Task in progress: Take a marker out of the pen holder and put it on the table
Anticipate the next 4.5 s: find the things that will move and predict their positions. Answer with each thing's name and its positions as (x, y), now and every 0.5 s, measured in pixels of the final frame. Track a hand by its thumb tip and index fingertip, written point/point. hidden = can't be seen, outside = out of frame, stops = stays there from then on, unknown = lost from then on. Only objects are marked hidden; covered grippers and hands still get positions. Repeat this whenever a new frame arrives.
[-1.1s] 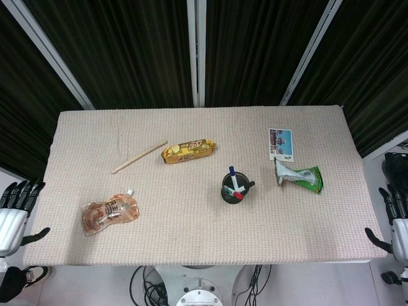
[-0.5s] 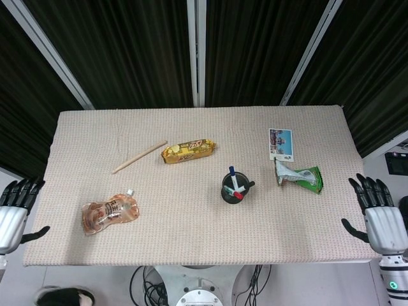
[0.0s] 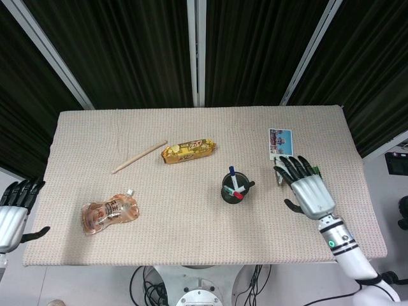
white marker with black cap: (240, 189) (240, 189) (240, 189) (241, 189) (243, 187) (277, 188) (293, 205) (276, 208) (254, 215) (251, 215)
left robot hand: (49, 228)/(45, 182) (48, 227)/(42, 181) (46, 227)/(40, 182) (45, 228)/(37, 183) (44, 228)/(36, 182) (46, 228)/(40, 183) (47, 230)/(41, 184) (44, 230)/(37, 185) stops
right robot hand: (286, 200)/(275, 167) (261, 195)/(251, 171) (254, 191)/(248, 176) (252, 188)/(249, 179) (254, 186)/(251, 180) (291, 191)/(289, 186) (305, 209)/(303, 203) (286, 210)/(281, 199) (275, 216)/(262, 181) (304, 214)/(299, 175)

